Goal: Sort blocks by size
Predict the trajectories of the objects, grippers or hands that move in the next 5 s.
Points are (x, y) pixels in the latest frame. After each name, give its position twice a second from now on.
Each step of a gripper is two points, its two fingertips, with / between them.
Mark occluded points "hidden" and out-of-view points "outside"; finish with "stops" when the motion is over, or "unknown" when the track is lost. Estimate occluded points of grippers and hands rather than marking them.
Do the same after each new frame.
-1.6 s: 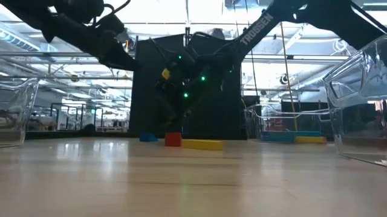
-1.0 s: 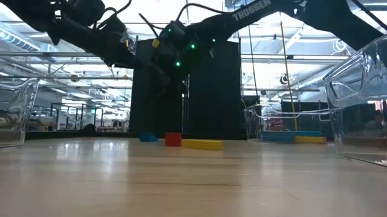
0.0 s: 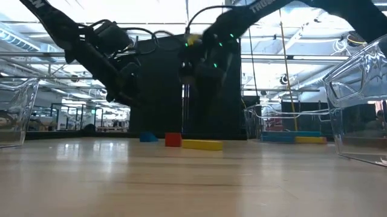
red wedge block: (173, 139) (173, 139) (173, 139) (173, 139) (173, 139) (173, 139) (171, 139) (169, 139) (168, 139) (166, 139) (163, 139)
robot's left gripper: (142, 109)/(147, 105) (143, 102)/(146, 99) (150, 94)/(152, 92) (144, 89)/(143, 85) (150, 86)/(146, 83) (149, 87)/(145, 85) (149, 87)/(145, 85) (147, 98)/(136, 98) (152, 111)/(141, 114) (165, 125)/(155, 129) (166, 125)/(154, 130)
robot's right gripper: (195, 116)/(196, 122) (196, 129)/(203, 131) (193, 132)/(203, 131) (199, 122)/(206, 123) (175, 112)/(183, 116) (181, 120)/(186, 120) (190, 127)/(193, 127) (179, 144)/(181, 144) (181, 116)/(181, 115) (202, 107)/(202, 107) (193, 117)/(194, 117)

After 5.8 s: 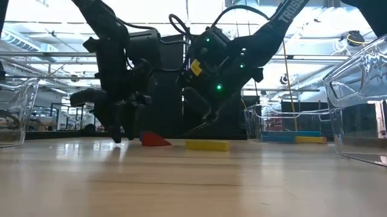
red wedge block: (155, 140) (155, 140) (155, 140) (155, 140) (155, 140) (155, 140) (158, 136) (175, 120) (193, 103) (201, 91) (201, 87)
robot's left gripper: (130, 139)/(117, 142) (124, 141)/(121, 140) (131, 140)/(136, 135) (138, 138)/(150, 131) (146, 150)/(160, 145) (145, 146)/(152, 144) (152, 140)/(157, 139) (170, 121)/(173, 116) (186, 109)/(189, 101) (199, 95)/(201, 85) (198, 95)/(199, 85)
robot's right gripper: (172, 134)/(174, 134) (184, 128)/(186, 128) (217, 112)/(218, 112) (215, 114)/(217, 115) (214, 114)/(216, 114) (214, 114)/(216, 114) (209, 107)/(210, 107) (217, 114)/(215, 112) (211, 107)/(208, 102) (205, 97)/(202, 93) (202, 93)/(201, 91)

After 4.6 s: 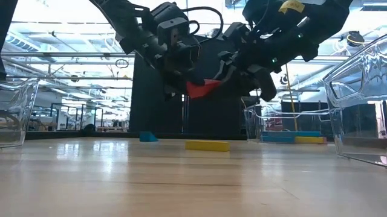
red wedge block: (203, 89) (201, 87) (202, 86) (216, 63) (259, 40) (310, 12) (366, 10) hidden hidden hidden hidden
robot's left gripper: (199, 95)/(201, 85) (197, 95)/(199, 84) (186, 98)/(188, 84) (177, 82)/(178, 69) (170, 55)/(171, 44) (171, 56)/(172, 47) (168, 67)/(167, 59) (167, 75)/(166, 69) (168, 74)/(168, 67) (168, 74)/(168, 68) (158, 86)/(163, 84)
robot's right gripper: (204, 96)/(202, 93) (202, 93)/(201, 91) (202, 93)/(202, 92) (217, 78)/(216, 78) (259, 56)/(259, 56) (319, 27)/(318, 28) outside outside outside outside (348, 36)/(343, 49)

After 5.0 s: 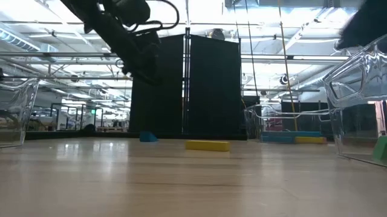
blue wedge block: (148, 137) (148, 137) (148, 137) (148, 137) (148, 137) (150, 137) (154, 138) (170, 118) (190, 86) (200, 65) (201, 53)
robot's left gripper: (158, 86)/(163, 84) (146, 106)/(156, 106) (138, 123)/(150, 123) (135, 125)/(155, 124) (137, 139)/(156, 139) (141, 139)/(151, 139) (145, 139)/(151, 140) (156, 124)/(161, 122) (179, 92)/(181, 84) (191, 68)/(192, 57) (191, 64)/(190, 52)
robot's right gripper: (348, 36)/(343, 49) (292, 18)/(293, 26) (293, 26)/(294, 32) (293, 26)/(294, 32) (293, 26)/(294, 32) (293, 26)/(294, 33) (291, 36)/(292, 40) (292, 38)/(291, 40) (258, 45)/(257, 43) (232, 50)/(230, 46) (214, 53)/(212, 50)

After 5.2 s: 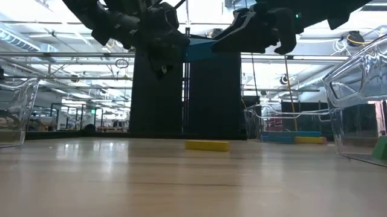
blue wedge block: (200, 49) (201, 44) (202, 46) (208, 48) (247, 40) (283, 35) hidden hidden hidden hidden hidden
robot's left gripper: (190, 58)/(187, 45) (192, 54)/(189, 40) (192, 52)/(190, 37) (194, 62)/(191, 41) (190, 81)/(194, 68) (188, 84)/(193, 74) (178, 96)/(182, 88) (178, 95)/(182, 87) (187, 88)/(186, 81) (190, 92)/(188, 88) (189, 113)/(186, 114)
robot's right gripper: (212, 47)/(209, 45) (209, 44)/(207, 42) (208, 43)/(208, 43) (213, 49)/(213, 49) (252, 45)/(252, 45) (292, 35)/(292, 36) (321, 30)/(320, 31) (364, 28)/(363, 29) outside outside outside

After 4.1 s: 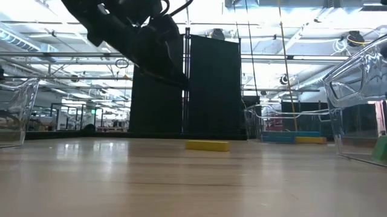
long yellow block: (207, 145) (207, 145) (207, 145) (207, 145) (207, 145) (208, 145) (210, 139) (214, 116) (216, 95) (215, 84) (216, 72)
robot's left gripper: (189, 88)/(187, 82) (190, 92)/(188, 88) (191, 115)/(188, 116) (198, 126)/(193, 131) (203, 146)/(198, 152) (201, 149)/(198, 151) (203, 146)/(201, 146) (208, 121)/(207, 119) (208, 101)/(207, 97) (208, 90)/(206, 84) (211, 76)/(208, 67)
robot's right gripper: outside outside outside outside outside/(349, 13) outside/(335, 12) (296, 21)/(295, 26) (262, 50)/(264, 50) (242, 58)/(243, 57) (236, 57)/(237, 55) (232, 55)/(230, 52)

